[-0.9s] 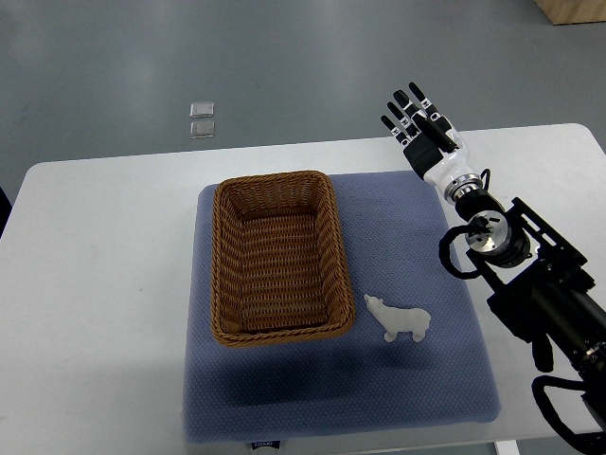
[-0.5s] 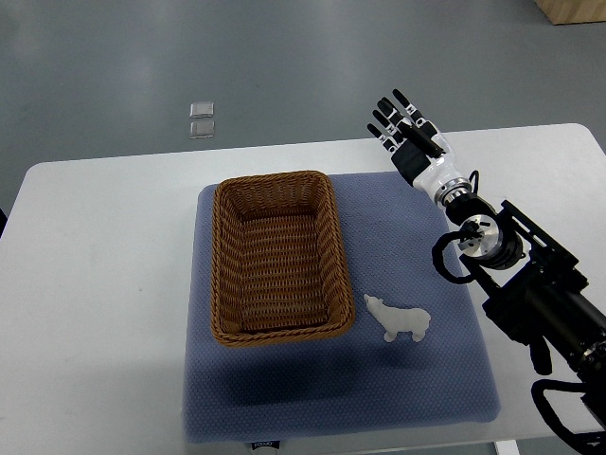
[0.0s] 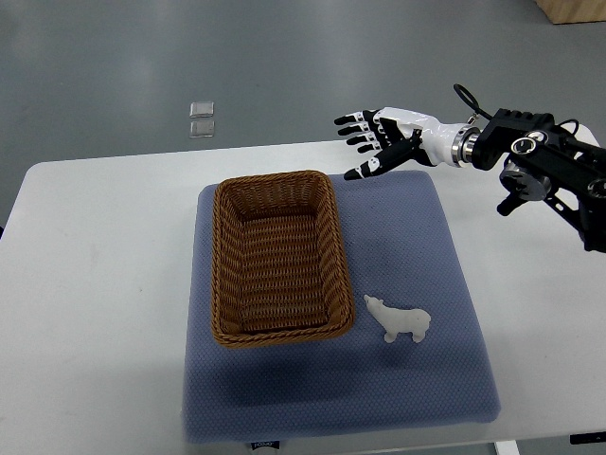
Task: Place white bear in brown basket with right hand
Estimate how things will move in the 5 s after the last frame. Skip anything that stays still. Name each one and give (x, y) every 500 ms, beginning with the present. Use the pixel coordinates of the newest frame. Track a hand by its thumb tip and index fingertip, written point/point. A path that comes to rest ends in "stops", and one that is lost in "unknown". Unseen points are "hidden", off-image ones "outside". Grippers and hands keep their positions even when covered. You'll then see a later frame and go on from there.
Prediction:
white toy bear: (399, 318) (399, 318) (399, 318) (399, 318) (399, 318) (399, 318) (399, 318) (399, 318) (402, 302) (385, 188) (286, 202)
right robot hand: (347, 176)/(336, 121) (416, 226)/(368, 181) (411, 257)/(368, 210) (405, 287)/(367, 239) (403, 315)/(368, 265) (404, 324)/(371, 274) (399, 331)/(369, 284) (398, 335)/(372, 295) (400, 316)/(385, 284) (385, 201)/(371, 168) (289, 215)/(273, 185)

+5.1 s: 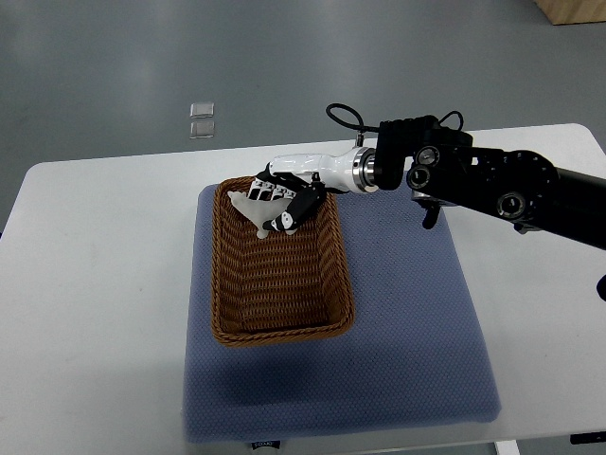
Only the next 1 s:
white toy bear: (263, 212) (259, 232) (255, 253)
right robot hand: (266, 226)/(250, 196) (268, 232)/(247, 191) (271, 237)/(244, 186)

